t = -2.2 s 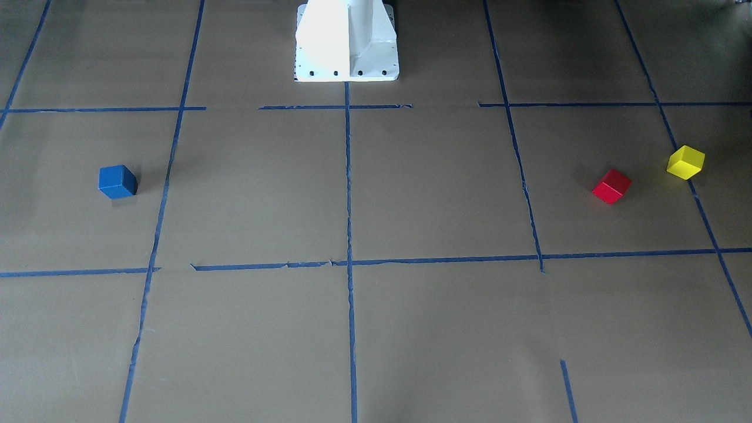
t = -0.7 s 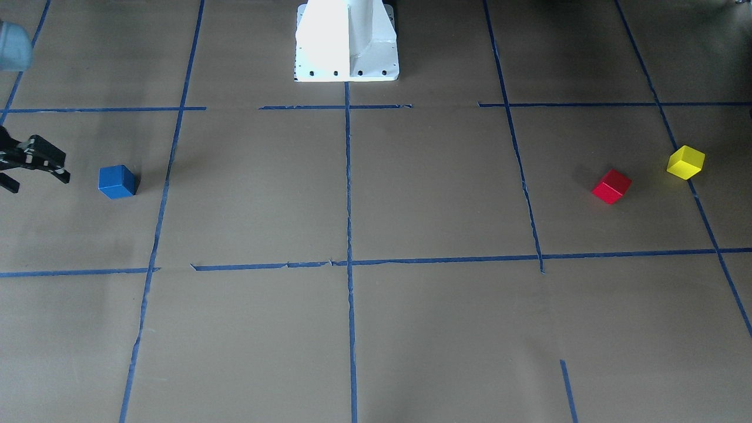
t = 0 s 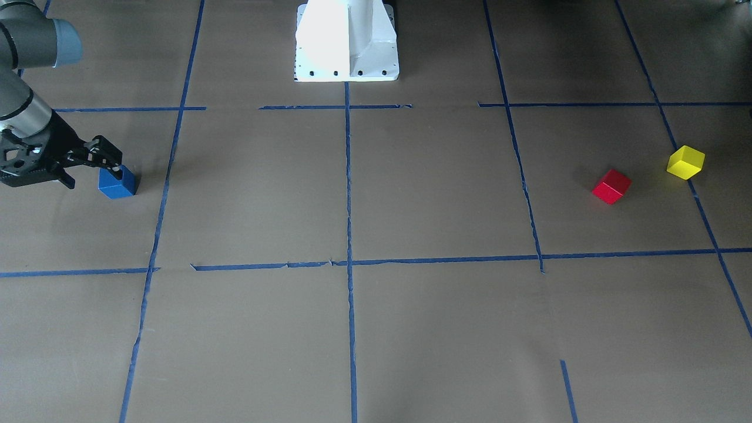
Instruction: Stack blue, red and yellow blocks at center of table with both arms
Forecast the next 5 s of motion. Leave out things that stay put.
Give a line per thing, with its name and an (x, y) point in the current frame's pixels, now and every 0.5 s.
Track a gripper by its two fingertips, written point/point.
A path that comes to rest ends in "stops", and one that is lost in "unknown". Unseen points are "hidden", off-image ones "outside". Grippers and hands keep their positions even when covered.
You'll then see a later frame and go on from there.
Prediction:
blue block: (117, 181) (117, 181) (117, 182) (140, 185) (213, 195) (287, 205) (316, 205) (343, 204) (354, 203) stops
robot's right gripper: (124, 179)/(80, 187) (131, 181)/(88, 188) (130, 185)/(100, 190) (138, 185)/(114, 190) (200, 196)/(174, 202) (298, 208)/(273, 210) (359, 207)/(335, 209) (365, 207)/(341, 208) (371, 206)/(337, 208) (352, 229)/(306, 231) (223, 250)/(171, 256)

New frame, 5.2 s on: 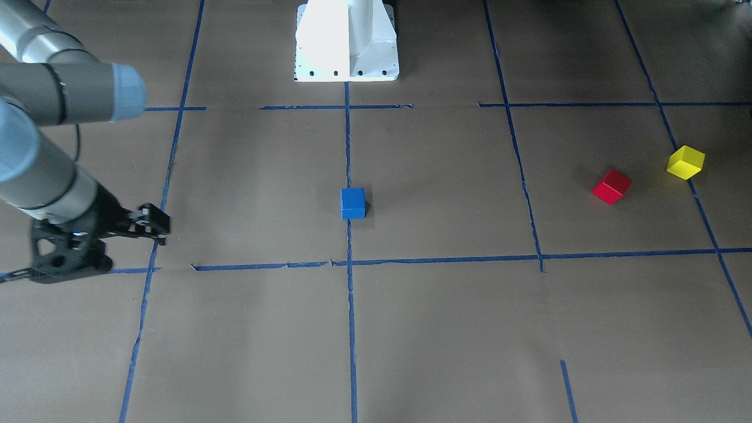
red block: (612, 187) (612, 187) (612, 187) (612, 187) (612, 187) (612, 187) (612, 187) (613, 188) (593, 193) (561, 201) (519, 205)
robot's left gripper: outside/(750, 118) outside outside outside/(705, 155) (681, 180)/(641, 158) (647, 188)/(609, 168) (638, 191)/(602, 173) (626, 199)/(592, 181) (614, 199)/(594, 187) (593, 202)/(571, 192) (509, 214)/(485, 206)
robot's right gripper: (164, 242)/(109, 252) (31, 207)/outside outside outside stops

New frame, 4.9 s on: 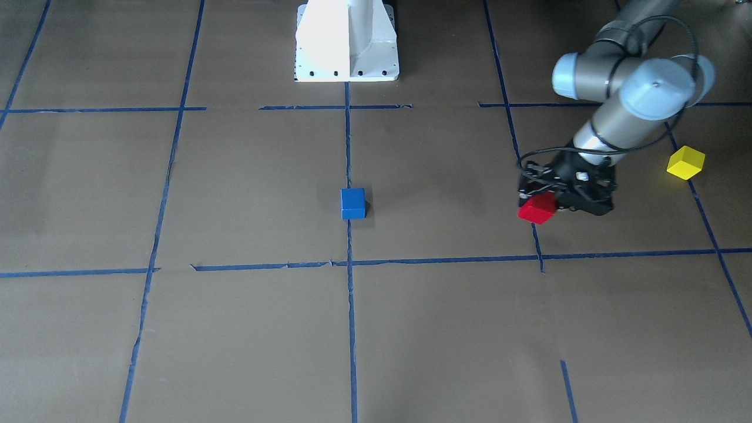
red block: (538, 207) (469, 199) (400, 192) (353, 188) stops
robot's left gripper: (543, 215)/(519, 206) (418, 196)/(393, 192) (363, 192)/(338, 191) (363, 194)/(338, 193) (363, 195)/(339, 194) (362, 194)/(337, 194) (363, 194)/(337, 195) (368, 194)/(328, 194) (421, 193)/(377, 186) (572, 179)/(527, 165) (685, 156)/(642, 141)

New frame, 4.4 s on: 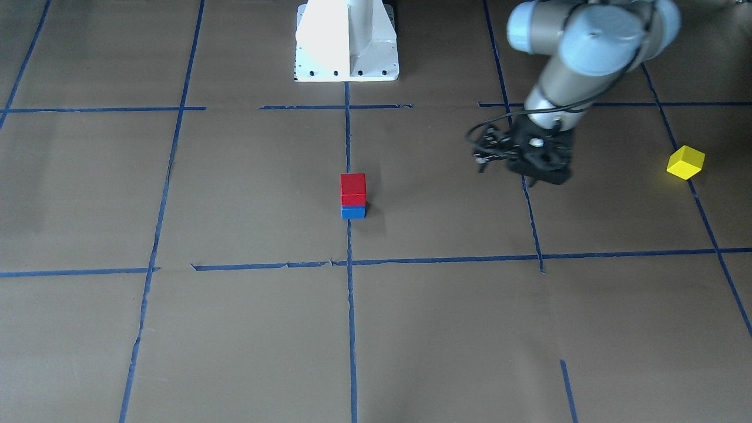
yellow block: (686, 162) (686, 162) (686, 162) (686, 162) (686, 162) (686, 162) (675, 163) (636, 167) (597, 171) (543, 174) (453, 173)
robot's left gripper: (524, 186)/(480, 172) (666, 161)/(622, 146) (702, 157)/(663, 142) (704, 159)/(666, 145) (703, 168)/(667, 153) (704, 173)/(668, 159) (695, 174)/(670, 164) (686, 174)/(665, 166) (662, 175)/(638, 167) (526, 177)/(498, 174) (394, 174)/(366, 175)

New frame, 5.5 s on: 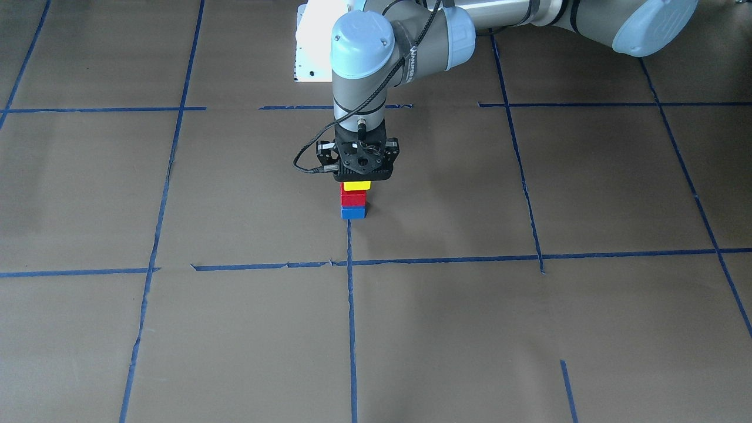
robot's left gripper: (367, 179)/(341, 180) (361, 180)/(334, 182) (362, 182)/(335, 184) (364, 183)/(337, 185) (367, 182)/(334, 185) (380, 182)/(333, 184) (467, 175)/(417, 171) (623, 178)/(572, 166) outside/(712, 150) outside/(750, 134) outside

